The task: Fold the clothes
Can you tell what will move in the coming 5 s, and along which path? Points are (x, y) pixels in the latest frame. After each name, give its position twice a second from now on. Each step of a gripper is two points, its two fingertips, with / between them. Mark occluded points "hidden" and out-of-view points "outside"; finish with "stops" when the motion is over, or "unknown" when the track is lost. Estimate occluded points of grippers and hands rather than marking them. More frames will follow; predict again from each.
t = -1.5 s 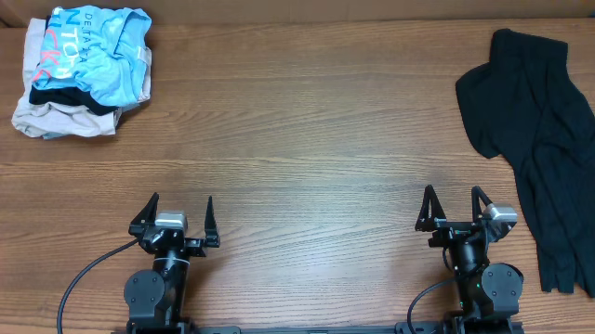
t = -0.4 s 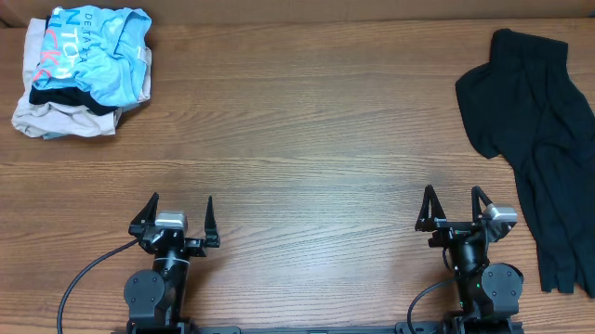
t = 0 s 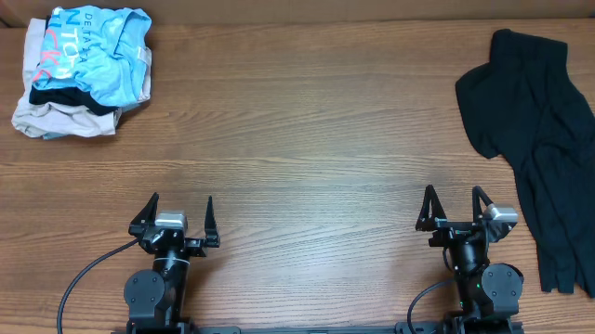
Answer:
black T-shirt: (543, 141) (543, 141) (543, 141) (543, 141) (543, 141) (543, 141) (543, 141) (543, 141) (543, 141) (447, 151) (352, 160)
robot's left gripper: (158, 195)/(209, 198) (157, 195)/(208, 197) (153, 194)/(203, 193) (138, 154)/(195, 155) (149, 115)/(202, 114) (168, 129)/(214, 126) (168, 125)/(214, 122) (168, 123)/(214, 120) (162, 115)/(208, 112) (114, 116)/(164, 107) (107, 124)/(156, 112)
robot's right gripper: (430, 187)/(475, 188) (430, 187)/(475, 188) (436, 184)/(485, 183) (460, 155)/(521, 154) (456, 99)/(511, 106) (453, 132)/(483, 144) (467, 139)/(489, 153) (476, 138)/(497, 151) (470, 140)/(470, 141) (284, 164)/(293, 164) (278, 140)/(308, 139)

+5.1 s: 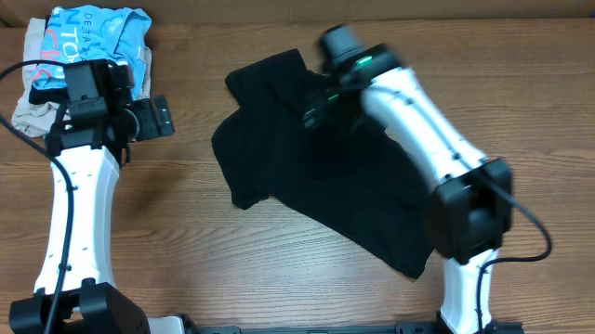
black T-shirt: (333, 162) (333, 162) (333, 162) (337, 159) (351, 151) (364, 148) (364, 148) (364, 148) (339, 147) (307, 151) (307, 151)
robot's left gripper: (117, 123)/(166, 113) (180, 125)/(224, 126) (194, 131)/(237, 134) (194, 131)/(237, 134) (194, 130)/(236, 132) (195, 118)/(238, 122) (248, 91)/(284, 107) (260, 88)/(294, 106) (204, 110)/(243, 117) (168, 154)/(210, 155) (173, 156)/(215, 156)
robot's right gripper: (312, 120)/(343, 123) (385, 99)/(409, 107) (366, 120)/(384, 123) (373, 113)/(373, 113) (436, 23)/(436, 23) (417, 52)/(454, 68) (428, 60)/(471, 79) (427, 76)/(471, 95) (423, 94)/(466, 113) (409, 148)/(446, 167) (420, 172)/(451, 191)

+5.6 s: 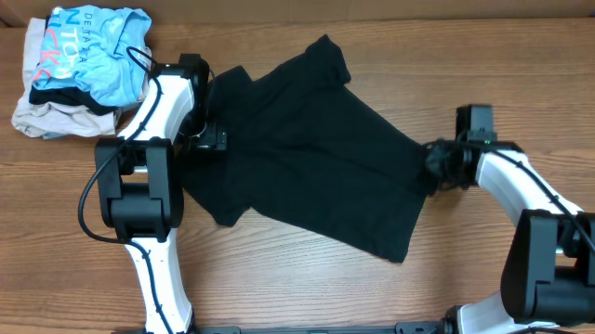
black T-shirt: (306, 151) (322, 147) (323, 143) stops
robot's left gripper: (176, 154)/(217, 154) (180, 147)/(221, 147) (175, 115)/(218, 114) (153, 57)/(206, 50) (194, 139)/(237, 136) (210, 204)/(245, 196) (223, 216)/(255, 211) (234, 218)/(235, 217) (227, 195)/(228, 195) stops
robot's right gripper: (438, 163)/(438, 163) (481, 96)/(488, 102) (466, 109)/(499, 136) (461, 141)/(496, 170) (423, 180)/(458, 205) (422, 181)/(456, 206) (420, 181)/(455, 206) (420, 188)/(453, 211) (415, 227)/(440, 247) (397, 242)/(414, 256) (405, 248)/(405, 248)

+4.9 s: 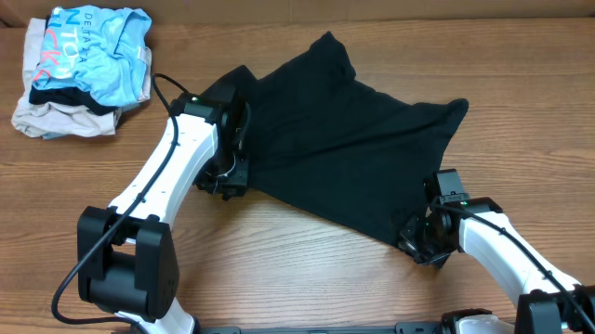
black T-shirt: (326, 143) (330, 142) (336, 137) (339, 129) (340, 121) (339, 108) (340, 115) (332, 94) (318, 36) (314, 30) (319, 68)
robot's left gripper: (227, 191)/(231, 192) (225, 186)/(226, 186) (225, 195)/(226, 195) (237, 131)/(238, 131) (233, 120)/(233, 120) (212, 83)/(213, 83) (166, 40)/(167, 40) outside outside (187, 30)/(187, 30) (211, 75)/(211, 75)
robot's right gripper: (402, 246)/(409, 252) (436, 236)/(436, 236) (451, 226)/(451, 226) (457, 185)/(457, 185) (456, 171)/(456, 171) (491, 127)/(491, 127) (565, 105)/(565, 105) (546, 38)/(546, 38) outside (477, 47)/(478, 47) (471, 116)/(471, 116)

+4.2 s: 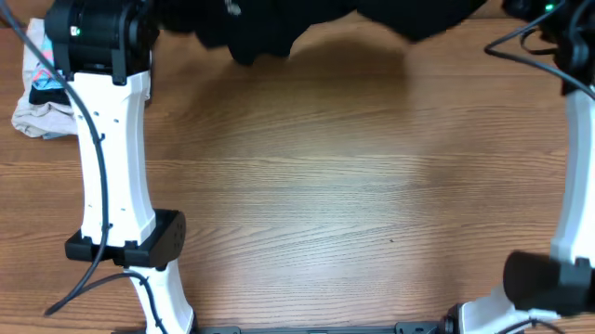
black T-shirt: (311, 9) (316, 48) (321, 86) (325, 126) (324, 144) stops
robot's left gripper: outside (191, 64)/(192, 64) (219, 113)/(219, 113) (241, 191)/(249, 192) (227, 201)/(269, 213) (234, 124)/(275, 133) (237, 113)/(277, 122) (235, 113)/(276, 122) (235, 114)/(276, 123) (232, 115)/(274, 124) (172, 88)/(221, 92)
robot's right gripper: outside (468, 85)/(468, 85) (470, 128)/(470, 128) (448, 211)/(452, 213) (437, 185)/(462, 199) (446, 96)/(470, 106) (430, 74)/(450, 79) (419, 91)/(437, 95) (418, 87)/(425, 89) (451, 78)/(466, 85) (449, 74)/(484, 93)

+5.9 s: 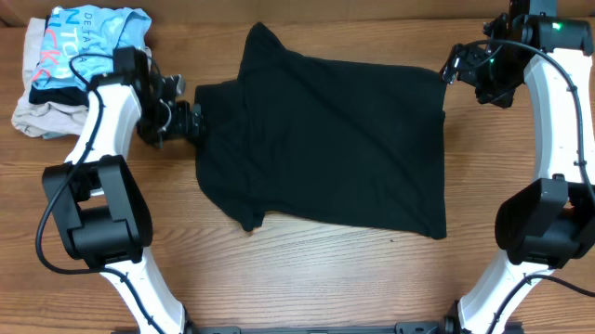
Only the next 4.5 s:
robot's left gripper: (176, 136)/(208, 130) (190, 138)/(209, 135) (179, 137)/(214, 132) (167, 122)/(207, 107) (191, 171)/(239, 163) (219, 226)/(248, 218) (226, 209)/(246, 204) (230, 202)/(231, 202) stops
robot's right gripper: (440, 79)/(477, 96) (441, 80)/(478, 96) (441, 84)/(477, 100) (460, 98)/(502, 120) (432, 155)/(474, 174) (427, 166)/(468, 183) (426, 165)/(468, 182) (426, 165)/(468, 182) (425, 176)/(466, 194) (409, 218)/(433, 231)

